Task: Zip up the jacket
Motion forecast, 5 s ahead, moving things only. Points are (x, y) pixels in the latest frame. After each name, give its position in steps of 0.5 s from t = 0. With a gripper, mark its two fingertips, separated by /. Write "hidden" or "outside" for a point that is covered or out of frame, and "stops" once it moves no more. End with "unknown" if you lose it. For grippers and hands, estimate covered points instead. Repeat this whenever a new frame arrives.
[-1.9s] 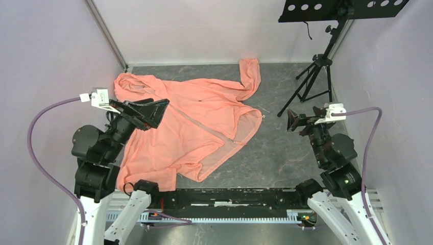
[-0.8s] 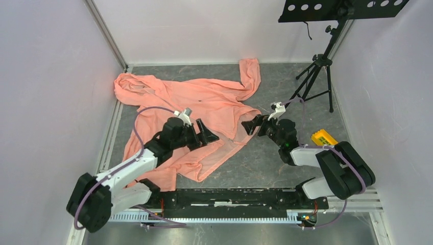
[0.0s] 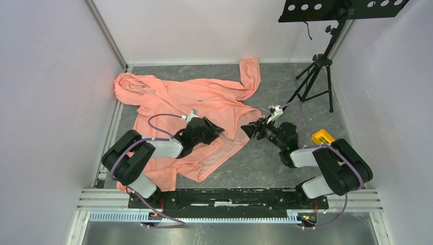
robot's left gripper: (219, 134)/(223, 130) (221, 134)/(224, 129) (224, 131)/(224, 131) (229, 126)/(229, 126) (231, 126)/(231, 126) (231, 126)/(231, 126) (230, 125)/(230, 125) (231, 124)/(231, 124) (229, 124)/(229, 124) (229, 124)/(229, 124) (225, 131)/(229, 126)
robot's right gripper: (242, 126)/(250, 123) (242, 127)/(249, 124) (241, 128)/(247, 126) (238, 133)/(244, 131) (236, 137)/(242, 135) (235, 136)/(240, 136) (234, 134)/(238, 133) (233, 131)/(235, 131) stops

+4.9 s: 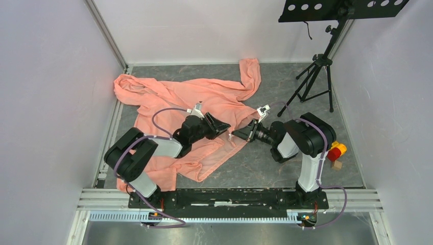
robot's left gripper: (226, 129)/(230, 125) (214, 146)/(218, 142) (214, 145)/(219, 139) (214, 147)/(219, 140) (213, 147)/(217, 141) (213, 143)/(214, 142) (209, 144)/(214, 137) (214, 142)/(218, 137) (215, 143)/(216, 141) (213, 135)/(213, 135) (216, 139)/(216, 139)

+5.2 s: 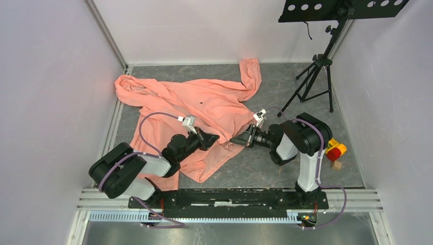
robot's left gripper: (219, 135)/(219, 135) (214, 137)/(214, 137) (213, 149)/(217, 145) (223, 151)/(226, 145) (220, 148)/(225, 141) (221, 147)/(225, 140) (217, 143)/(217, 143) (215, 139)/(215, 139) (219, 135)/(219, 135) (214, 130)/(214, 130) (207, 126)/(207, 126)
robot's right gripper: (230, 140)/(230, 140) (231, 140)/(231, 140) (232, 140)/(232, 140) (238, 138)/(238, 138) (238, 138)/(238, 138) (239, 138)/(239, 138) (238, 139)/(238, 139) (231, 140)/(231, 140) (229, 139)/(229, 139) (228, 136)/(228, 136) (221, 130)/(221, 130)

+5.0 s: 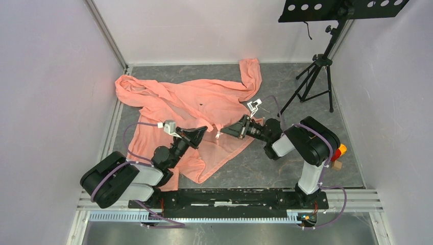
robot's right gripper: (221, 129)/(221, 129) (217, 128)/(217, 128) (217, 126)/(217, 126) (215, 126)/(215, 126) (215, 124)/(215, 124) (215, 124)/(215, 124) (215, 123)/(215, 123) (213, 123)/(213, 123) stops

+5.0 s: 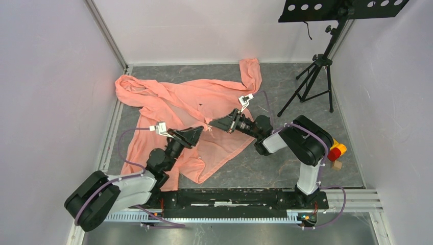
robot's left gripper: (198, 126)/(202, 126) (204, 131)/(207, 131) (203, 128)/(207, 128) (204, 128)/(206, 128) (211, 128)/(211, 128) (216, 135)/(216, 135) (218, 143)/(218, 143) stops
robot's right gripper: (210, 123)/(210, 123) (210, 122)/(210, 122) (210, 122)/(210, 122) (210, 122)/(210, 122) (211, 121)/(211, 121) (211, 127)/(211, 127) (223, 141)/(225, 140) (225, 147)/(228, 146) (223, 154)/(228, 148) (222, 153)/(226, 148) (221, 150)/(222, 148)

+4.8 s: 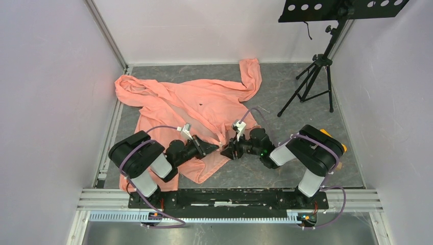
robot's right gripper: (221, 152)/(225, 148) (221, 150)/(221, 150) (221, 155)/(221, 155) (212, 138)/(212, 138) (198, 125)/(198, 125) (223, 139)/(231, 134) (229, 153)/(234, 149) (223, 153)/(225, 149) (223, 155)/(226, 150) (220, 151)/(221, 149) (221, 148)/(221, 148)

